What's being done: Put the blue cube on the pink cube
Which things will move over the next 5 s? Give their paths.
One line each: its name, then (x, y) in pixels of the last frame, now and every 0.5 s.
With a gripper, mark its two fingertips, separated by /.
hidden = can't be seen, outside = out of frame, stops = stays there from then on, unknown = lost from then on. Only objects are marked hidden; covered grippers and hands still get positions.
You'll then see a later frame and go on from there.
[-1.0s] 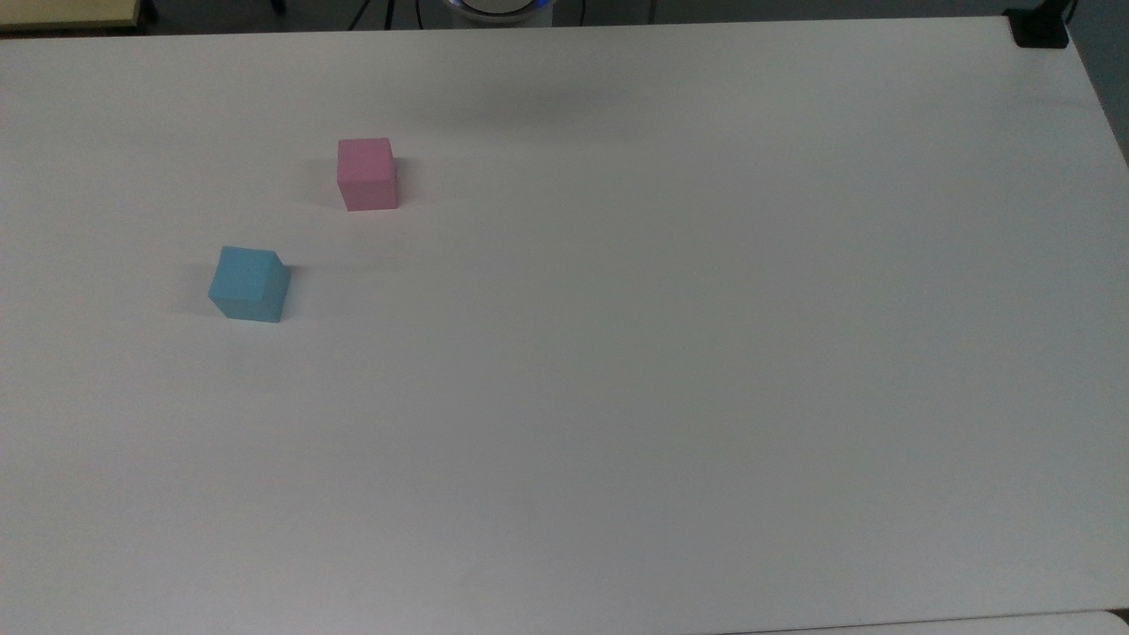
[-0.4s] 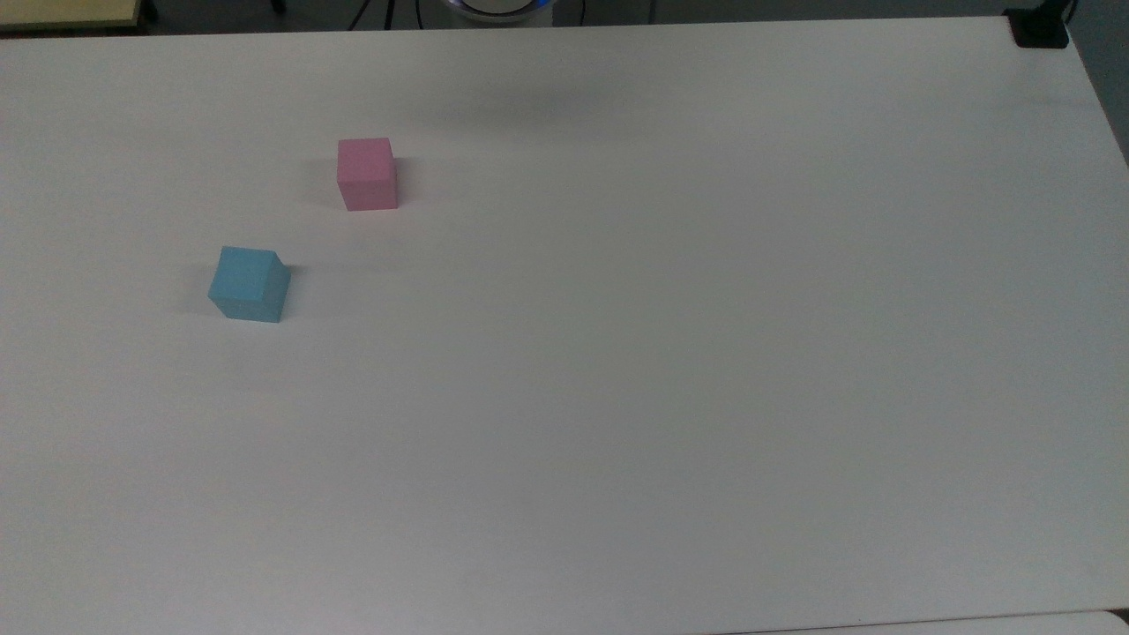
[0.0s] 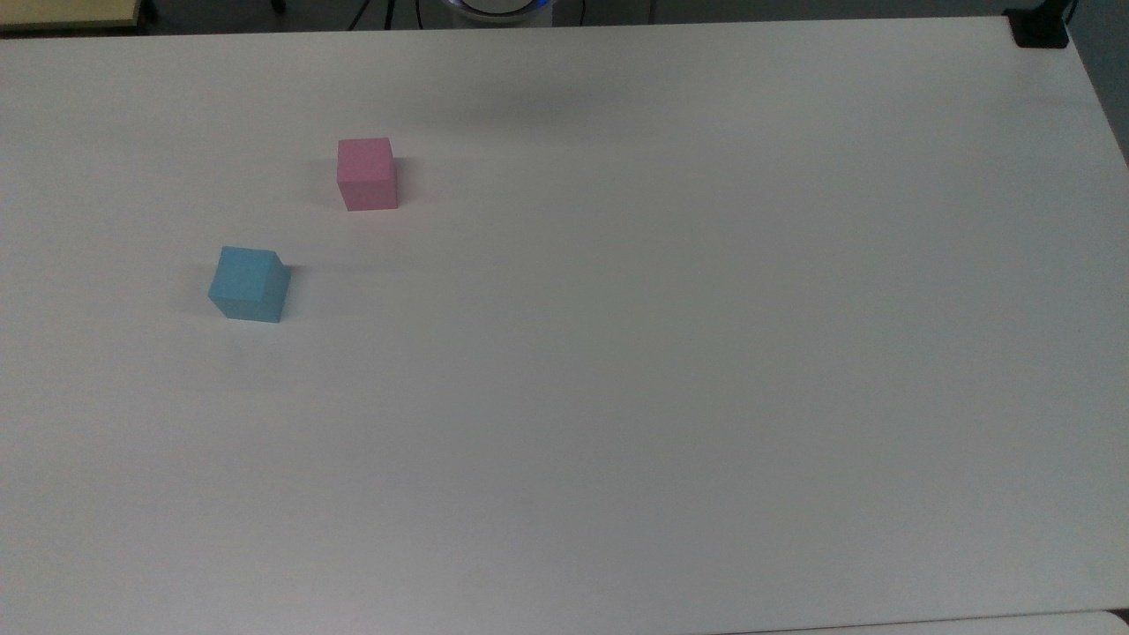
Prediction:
blue cube: (251, 284) (251, 284) (251, 284) (251, 284) (251, 284) (249, 284) (286, 172) (370, 113) (364, 126) (355, 131) (351, 136)
gripper: outside outside (167, 81)/(260, 86) (178, 231)/(260, 240) (206, 269)/(283, 284) (234, 284)/(280, 293) (249, 171)/(299, 179) (346, 116)/(391, 113) (338, 128)/(382, 121) (328, 138)/(372, 133) (302, 136)/(378, 128)

